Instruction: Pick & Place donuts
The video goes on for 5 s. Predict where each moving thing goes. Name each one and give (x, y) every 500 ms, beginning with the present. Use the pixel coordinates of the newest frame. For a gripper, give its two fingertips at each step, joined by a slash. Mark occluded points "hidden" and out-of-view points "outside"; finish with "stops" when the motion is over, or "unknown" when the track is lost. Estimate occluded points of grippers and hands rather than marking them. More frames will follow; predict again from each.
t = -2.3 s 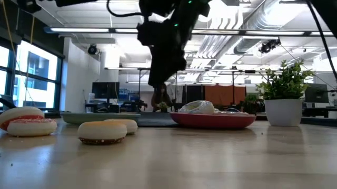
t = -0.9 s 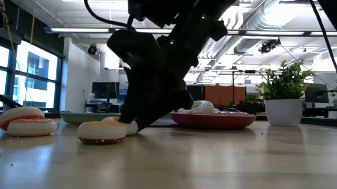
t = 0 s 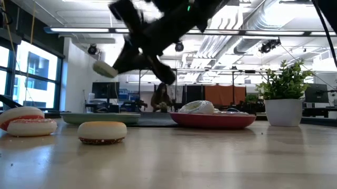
green iced donut: (105, 69) (124, 81) (125, 104) (123, 117) (123, 117) (123, 117) (123, 117) (123, 117) hidden hidden hidden
chocolate sprinkled donut: (102, 133) (102, 133) (102, 133) (102, 133) (102, 133) (102, 133) (102, 133) (102, 133) (104, 133) (107, 130) (108, 127)
robot's right gripper: (110, 74)/(111, 75) (128, 84)/(129, 86) (127, 88)/(130, 93) (117, 75)/(122, 81) (151, 86)/(154, 94) (106, 94)/(115, 100) (107, 102)/(113, 105) (93, 105)/(100, 102) (105, 134)/(108, 129) (105, 137)/(110, 134) (103, 125)/(111, 128)

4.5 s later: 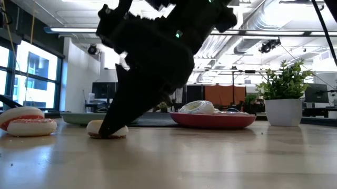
chocolate sprinkled donut: (107, 130) (108, 127) (68, 79) (74, 110) (76, 129) (75, 131) (76, 131) (76, 130) (78, 120) (70, 117) (58, 119)
robot's left gripper: outside outside outside outside outside outside (40, 56)/(40, 56) (47, 111)/(47, 111) (65, 135)/(65, 135) (64, 125)/(64, 125) (53, 86)/(53, 86)
robot's right gripper: (105, 140)/(110, 136) (104, 125)/(110, 128) (62, 70)/(63, 70) (84, 94)/(87, 102) (116, 73)/(125, 83) (132, 99)/(132, 99) (127, 94)/(127, 94) (115, 109)/(116, 109) (111, 123)/(111, 123) (84, 116)/(85, 116) (75, 109)/(76, 110)

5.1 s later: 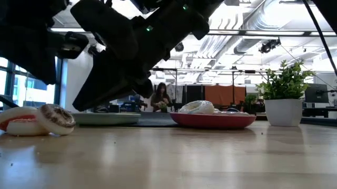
green iced donut: (123, 117) (123, 117) (123, 117) (123, 117) (123, 117) hidden hidden (123, 117) (121, 117) (116, 117) (115, 117)
chocolate sprinkled donut: (56, 120) (57, 120) (57, 120) (58, 121) (58, 121) (60, 123) (92, 104) (115, 93) (106, 106) (104, 113) (101, 113)
green plate: (101, 119) (101, 119) (101, 119) (101, 119) (101, 119) (101, 119) (101, 119) (101, 119) (99, 119) (93, 119) (90, 119)
robot's left gripper: (51, 82)/(51, 82) (39, 83)/(39, 83) (31, 79)/(31, 79) (30, 98)/(30, 98) (37, 112)/(37, 112) (38, 118)/(38, 118) (78, 35)/(78, 35) outside outside outside outside
robot's right gripper: (75, 108)/(76, 108) (65, 101)/(85, 111) (67, 115)/(79, 121) (66, 104)/(72, 111) (58, 114)/(64, 121) (61, 118)/(66, 125) (106, 72)/(106, 73) (113, 90)/(116, 93) (111, 111)/(115, 113) (102, 109)/(110, 114) (102, 105)/(112, 110)

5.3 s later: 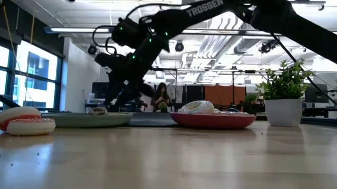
pink sprinkled donut: (31, 127) (31, 127) (31, 127) (31, 127) (38, 127) (43, 127) (50, 127) (60, 128) (64, 126) (94, 97) (127, 93)
red iced donut: (18, 119) (18, 119) (18, 119) (18, 119) (24, 119) (27, 119) (35, 119) (46, 119) (52, 120) (81, 86) (99, 73)
robot's left gripper: outside (45, 39)/(45, 39) (7, 67)/(7, 67) outside outside (4, 111)/(4, 111) (10, 124)/(10, 124) (38, 122)/(38, 122) (41, 120)/(41, 120) (41, 66)/(41, 66) (48, 35)/(48, 35)
robot's right gripper: (106, 103)/(114, 107) (89, 76)/(97, 82) (39, 82)/(56, 89) (35, 85)/(56, 99) (47, 96)/(65, 113) (51, 89)/(69, 106) (41, 91)/(63, 113) (44, 108)/(70, 133) (51, 111)/(64, 124) (79, 69)/(80, 70) (112, 78)/(113, 78)

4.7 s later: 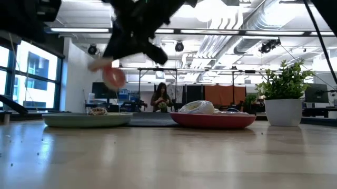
green iced donut: (114, 117) (114, 117) (114, 117) hidden hidden (114, 117) (114, 117) (117, 117) (120, 117) stops
chocolate sprinkled donut: (98, 113) (98, 113) (98, 113) hidden (98, 113) (98, 113) (98, 113) (100, 113) (103, 113) (104, 113) (105, 113)
pink sprinkled donut: (114, 78) (135, 104) (153, 124) stops
red iced donut: (100, 64) (98, 79) (97, 95) (98, 112) (96, 117) (95, 118) (95, 118) (98, 118) (101, 118) (102, 118) (105, 118)
green plate: (87, 120) (87, 120) (87, 120) (87, 120) (87, 120) (87, 120) (87, 120) (90, 120) (94, 120) stops
robot's left gripper: (43, 40)/(43, 40) (49, 37)/(49, 37) (51, 35)/(51, 35) (49, 35)/(49, 35) (48, 37)/(48, 37) (55, 60)/(55, 60) (88, 91)/(88, 91) (97, 121)/(97, 121) (104, 115)/(104, 115) (101, 118)/(101, 118) (102, 123)/(102, 123)
robot's right gripper: (102, 63)/(104, 65) (104, 63)/(105, 62) (103, 96)/(103, 94) (102, 105)/(102, 99) (102, 104)/(102, 96) (99, 85)/(106, 88) (127, 68)/(127, 68) (148, 72)/(148, 72) (139, 94)/(139, 94) (131, 96)/(131, 96) (130, 113)/(130, 113)

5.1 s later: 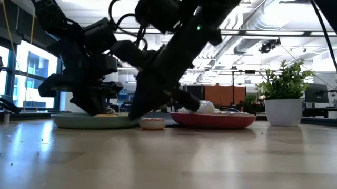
green iced donut: (122, 117) (122, 117) (106, 113) (105, 118) (109, 118) (106, 118) (104, 118) stops
chocolate sprinkled donut: (106, 113) (106, 113) hidden (76, 113) (78, 114) (72, 114) (66, 114) stops
red iced donut: (105, 118) (107, 118) (106, 109) (118, 106) (118, 109) (120, 117) (123, 124) stops
green plate: (96, 121) (97, 121) (85, 117) (76, 122) (76, 123) (71, 123) (66, 123) stops
red plate: (213, 120) (224, 122) (226, 122) (228, 122) stops
white drizzled donut: (197, 109) (204, 110) (205, 110) (207, 110) stops
pale lilac glazed donut: (231, 116) (235, 115) (235, 116) stops
robot's left gripper: (103, 122)/(103, 122) (103, 121)/(103, 121) (112, 111)/(112, 111) (120, 97)/(120, 97) (123, 91)/(123, 91) (115, 90)/(115, 90) (40, 68)/(40, 68) outside (15, 75)/(15, 75) outside (3, 76)/(3, 76)
robot's right gripper: (129, 120)/(129, 120) (123, 128)/(123, 128) (128, 127)/(128, 127) (130, 126)/(130, 126) (129, 119)/(131, 120) (133, 106)/(139, 108) (119, 78)/(128, 86) (76, 92)/(85, 102) (53, 108)/(62, 113) (47, 83)/(54, 88) (43, 118)/(49, 121)

